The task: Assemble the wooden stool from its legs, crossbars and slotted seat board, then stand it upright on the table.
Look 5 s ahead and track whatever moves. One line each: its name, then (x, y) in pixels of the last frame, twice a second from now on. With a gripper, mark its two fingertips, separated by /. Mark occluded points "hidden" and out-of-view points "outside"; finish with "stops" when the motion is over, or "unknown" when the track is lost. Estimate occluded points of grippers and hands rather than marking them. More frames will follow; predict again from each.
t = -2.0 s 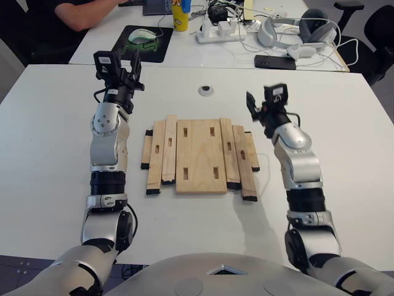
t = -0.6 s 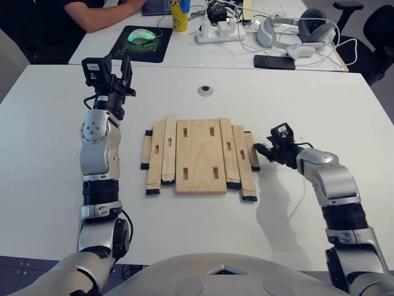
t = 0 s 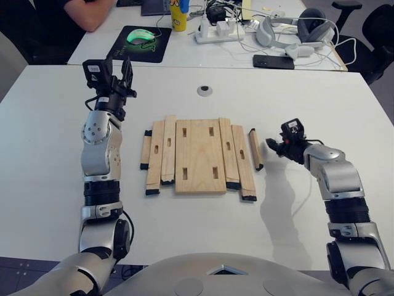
short wooden crossbar: (256, 149) (256, 149) (256, 149) (258, 146) (259, 127) (240, 80) (215, 92) (213, 113) (212, 127) (212, 131) (204, 132)
left gripper: (110, 56)/(128, 57) (112, 58)/(130, 58) (113, 59)/(131, 58) (109, 59)/(127, 58) (110, 60)/(129, 59) (152, 66)/(171, 64) (197, 76)/(206, 78) (201, 85)/(209, 91) (206, 100)/(214, 105) (211, 105)/(215, 107) (203, 110)/(208, 113)
right gripper: (266, 140)/(280, 134) (255, 129)/(269, 126) (250, 138)/(264, 135) (253, 148)/(262, 143) (255, 133)/(258, 127) (235, 84)/(244, 82) (211, 98)/(221, 96) (209, 120)/(217, 115) (208, 133)/(217, 127) (209, 138)/(218, 131) (214, 124)/(217, 118)

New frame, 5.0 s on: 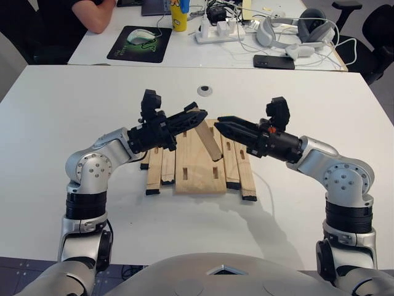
short wooden crossbar: (204, 132) (161, 109) (155, 116) (157, 123) (160, 125) (163, 126) (163, 133) (163, 130) stops
left gripper: (203, 110)/(208, 113) (158, 91)/(164, 92) (151, 100)/(157, 101) (153, 108)/(159, 108) (156, 111)/(162, 111) (159, 113)/(165, 113) (160, 121)/(166, 121) (159, 118)/(166, 118) stops
right gripper: (214, 124)/(217, 118) (233, 109)/(242, 109) (214, 119)/(223, 118) (206, 124)/(216, 122) (204, 125)/(213, 123) (201, 126)/(211, 124) (196, 131)/(206, 127) (193, 141)/(203, 136) stops

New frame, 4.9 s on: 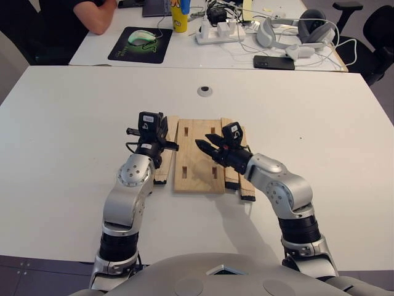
left gripper: (160, 116)/(167, 116) (160, 117)/(166, 118) (162, 114)/(169, 115) (161, 117)/(169, 119) (157, 114)/(173, 116) (159, 74)/(179, 78) (166, 56)/(182, 59) (177, 75)/(182, 76) (174, 82)/(179, 83) (170, 78)/(176, 79) (180, 107)/(185, 108)

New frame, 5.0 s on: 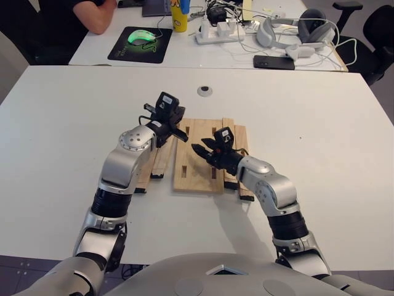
short wooden crossbar: (163, 128) (162, 128) (165, 127) (165, 127) (162, 127) (161, 126) (163, 124) (164, 122) (167, 119) (170, 116) (169, 115)
long slotted wooden leg: (166, 145) (166, 145) (166, 145) (167, 145) (166, 145) (166, 144) (167, 142) (167, 140) (169, 138) (171, 135) (170, 134)
long slotted wooden leg: (149, 157) (149, 157) (149, 157) (149, 157) (149, 157) (147, 157) (144, 155) (140, 153) (136, 152) stops
short wooden crossbar: hidden hidden (142, 149) (142, 149) (142, 149) (140, 148) (137, 146) (134, 145) (131, 143) stops
left gripper: (180, 107)/(185, 108) (172, 48)/(179, 51) (114, 50)/(130, 60) (142, 133)/(156, 150) (152, 151)/(164, 168) (157, 162)/(168, 179) (155, 160)/(166, 176) (153, 159)/(163, 174) (154, 156)/(165, 169) (157, 154)/(170, 165) (157, 156)/(171, 163)
right gripper: (191, 144)/(201, 139) (191, 146)/(201, 141) (195, 145)/(205, 140) (199, 140)/(209, 136) (197, 139)/(208, 135) (196, 139)/(207, 135) (196, 139)/(206, 135) (195, 140)/(206, 135) (195, 140)/(205, 136) (193, 141)/(204, 137) (192, 142)/(202, 138)

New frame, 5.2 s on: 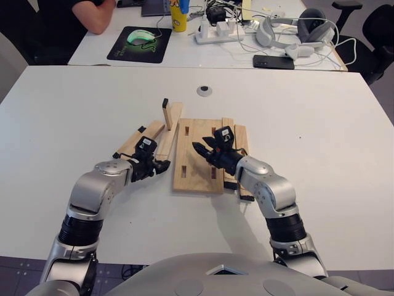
short wooden crossbar: (167, 115) (164, 113) (163, 113) (164, 113) (162, 98) (152, 42) (177, 35) (184, 63) (181, 64) (187, 70) (205, 99)
long slotted wooden leg: (169, 134) (169, 133) (169, 131) (169, 131) (171, 116) (179, 58) (221, 60) (225, 91) (226, 90) (227, 92) (246, 111)
left gripper: (155, 155)/(171, 162) (158, 148)/(173, 154) (157, 142)/(171, 147) (157, 139)/(171, 143) (158, 126)/(171, 131) (161, 81)/(177, 87) (191, 85)/(205, 98) (192, 110)/(202, 124) (191, 114)/(200, 127) (175, 144)/(182, 160) (151, 143)/(159, 163)
right gripper: (192, 142)/(202, 138) (191, 142)/(201, 138) (191, 141)/(201, 136) (190, 141)/(200, 136) (193, 132)/(204, 127) (210, 95)/(223, 90) (229, 67)/(231, 65) (250, 46)/(240, 51) (242, 59)/(235, 61) (239, 66)/(238, 66) (251, 92)/(251, 85)

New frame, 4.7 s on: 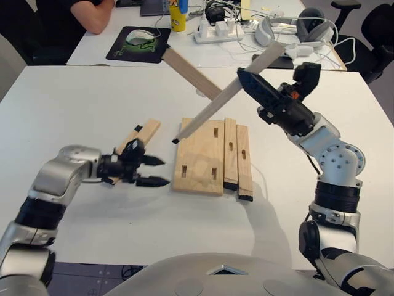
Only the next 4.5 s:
short wooden crossbar: (191, 73) (215, 117) (209, 133) (202, 142) (199, 150) (198, 148) (196, 144) stops
long slotted wooden leg: (228, 93) (259, 122) (248, 134) (241, 139) (238, 146) (237, 147) (233, 145) (236, 141) stops
slotted wooden seat board: (201, 156) (201, 156) (201, 156) (201, 156) (201, 156) (200, 151) (200, 147) stops
left gripper: (165, 163)/(171, 182) (142, 129)/(151, 150) (145, 128)/(154, 148) (148, 129)/(157, 149) (151, 130)/(160, 149) (148, 131)/(158, 150) (146, 132)/(155, 151) (147, 131)/(157, 149) (146, 129)/(157, 147) (142, 128)/(153, 145)
right gripper: (238, 70)/(239, 68) (260, 107)/(259, 96) (247, 126)/(247, 113) (237, 136)/(237, 120) (232, 150)/(232, 131) (230, 152)/(232, 133) (228, 148)/(232, 129) (244, 138)/(247, 116) (251, 112)/(255, 93) (245, 61)/(250, 53)

